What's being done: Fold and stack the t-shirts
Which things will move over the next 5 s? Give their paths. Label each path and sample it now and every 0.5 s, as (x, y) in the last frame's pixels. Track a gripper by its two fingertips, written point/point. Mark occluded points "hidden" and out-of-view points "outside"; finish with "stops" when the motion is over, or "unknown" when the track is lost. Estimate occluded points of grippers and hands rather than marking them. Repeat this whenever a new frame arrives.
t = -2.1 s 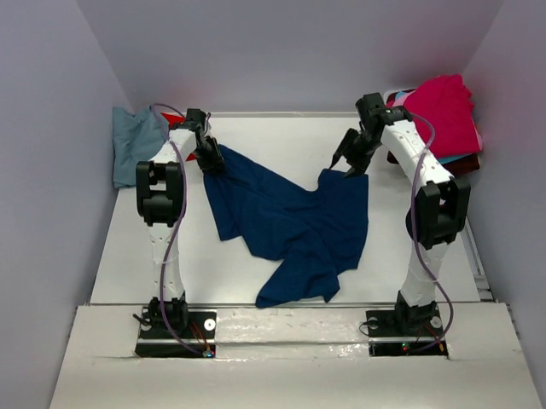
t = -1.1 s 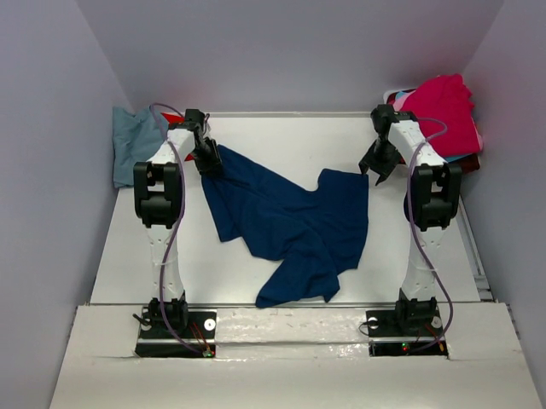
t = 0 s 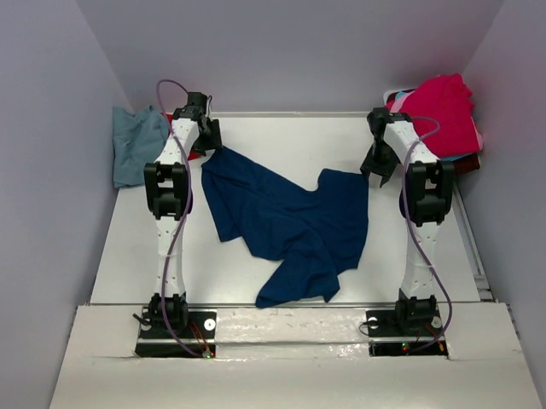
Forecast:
robot's left gripper: (206, 155)/(219, 152) (203, 153)/(217, 150) (211, 152)/(223, 149) (214, 153)/(226, 150) (214, 155)/(227, 152) (215, 156)/(228, 154) (216, 158)/(228, 155) (215, 158)/(227, 155) (215, 159)/(227, 156) (216, 159)/(226, 157) (220, 161)/(220, 161)
robot's right gripper: (370, 182)/(382, 186) (368, 181)/(381, 185) (365, 179)/(377, 183) (363, 178)/(376, 183) (361, 176)/(373, 182) (361, 175)/(368, 178) (359, 173)/(365, 177) (363, 179)/(371, 183) (362, 181)/(370, 185) (360, 185)/(360, 185) (352, 194)/(352, 194)

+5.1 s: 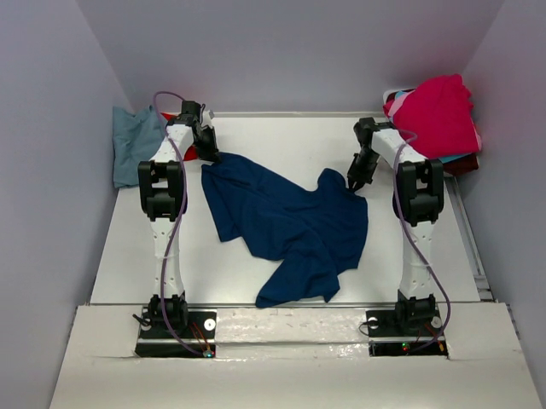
navy blue t-shirt: (289, 225) (288, 225) (285, 223) (281, 222) (281, 221) (282, 215) (281, 204) (283, 194) (284, 193) (283, 190) (285, 187)
robot's left gripper: (220, 161)/(220, 161) (218, 161)/(218, 161) (204, 158)/(204, 158) (196, 160)/(196, 160) (201, 157)/(201, 157) (207, 143)/(207, 143) (199, 129)/(199, 129) (200, 132)/(200, 132) (199, 132)/(199, 132) (200, 122)/(200, 122) (202, 115)/(202, 115)
robot's right gripper: (352, 194)/(352, 194) (352, 192)/(352, 192) (352, 188)/(352, 188) (352, 180)/(352, 180) (352, 169)/(352, 169) (358, 143)/(358, 143) (364, 128)/(364, 128) (372, 109)/(372, 109) (373, 115)/(373, 115) (370, 109)/(370, 109) (374, 100)/(374, 100)

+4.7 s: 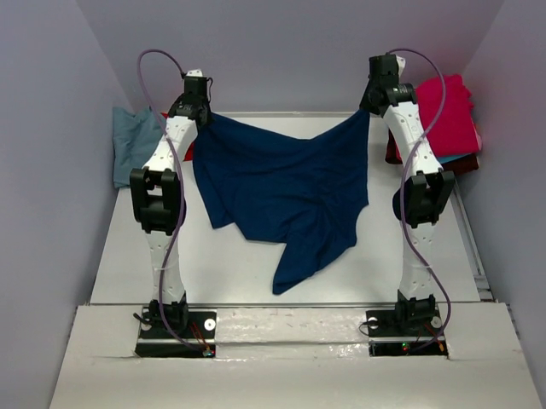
robot's left gripper: (201, 120)/(201, 120) (203, 114)/(203, 114) (197, 123)/(218, 118) (206, 137)/(227, 132) (209, 180)/(225, 174) (211, 216)/(225, 209) stops
robot's right gripper: (372, 106)/(372, 106) (374, 97)/(374, 97) (361, 101)/(382, 107) (354, 124)/(373, 132) (323, 196)/(341, 201) (319, 238)/(336, 242) (292, 267)/(309, 268) (274, 280)/(290, 278) (274, 278)/(289, 275) (276, 266)/(281, 265) (284, 269)/(284, 269)

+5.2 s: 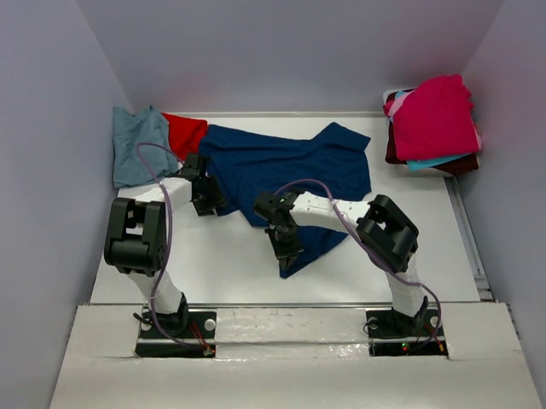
navy blue t-shirt: (291, 186) (291, 185) (290, 183) (289, 181) (286, 180) (283, 178) (285, 185) (287, 194) (290, 202) (289, 206) (289, 207)
robot's left gripper: (213, 212)/(225, 206) (221, 208)/(221, 208) (218, 201)/(218, 201) (206, 201)/(206, 201) (193, 202)/(193, 202) (180, 202)/(180, 202) (180, 211)/(180, 211) (181, 218)/(181, 218) (182, 225)/(182, 225) stops
robot's right gripper: (284, 269)/(284, 269) (285, 269)/(285, 269) (303, 236)/(303, 236) (328, 222)/(328, 222) (352, 211)/(352, 211) (370, 200)/(370, 200) (369, 214)/(369, 214) (371, 258)/(371, 258) (367, 290)/(367, 290) (360, 288)/(376, 295) (354, 266)/(367, 275)

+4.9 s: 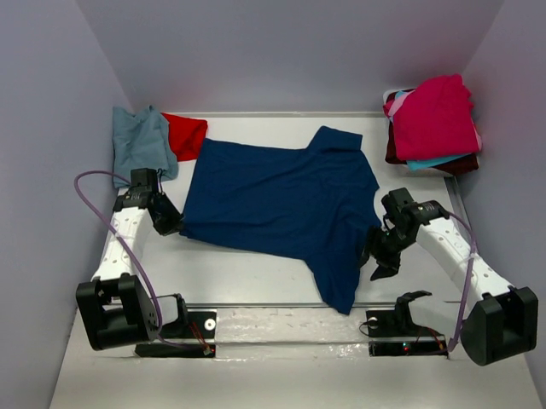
robot's left gripper: (182, 228)/(182, 228) (182, 241)/(182, 241) (176, 248)/(191, 236) (182, 199)/(196, 188) (216, 163)/(219, 160) (224, 176)/(225, 176) (215, 178)/(215, 178) (210, 177)/(210, 176) (207, 174)/(207, 174) stops
robot's right gripper: (355, 270)/(370, 278) (351, 262)/(364, 271) (348, 262)/(361, 271) (344, 228)/(345, 229) (346, 210)/(346, 210) (349, 225)/(349, 225) (358, 250)/(358, 250) (357, 254)/(357, 254) (363, 253)/(363, 253) (375, 261)/(375, 261) (361, 231)/(370, 237)

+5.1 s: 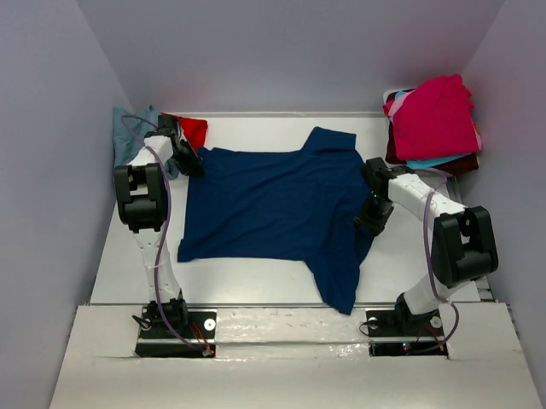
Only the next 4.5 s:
robot's left gripper: (204, 174)/(204, 173) (204, 174)/(204, 174) (202, 174)/(202, 174) (201, 174)/(201, 174) (199, 174)/(199, 174) (195, 174)/(195, 174) (196, 173)/(196, 173) (220, 157)/(223, 156) (225, 172)/(229, 170) (217, 175)/(220, 173)
robot's right gripper: (359, 233)/(368, 238) (360, 244)/(368, 248) (362, 251)/(364, 253) (366, 256)/(366, 256) (373, 263)/(373, 263) (379, 268)/(379, 268) (371, 246)/(382, 252) (350, 209)/(359, 213) (340, 204)/(347, 208) (344, 222)/(351, 225)

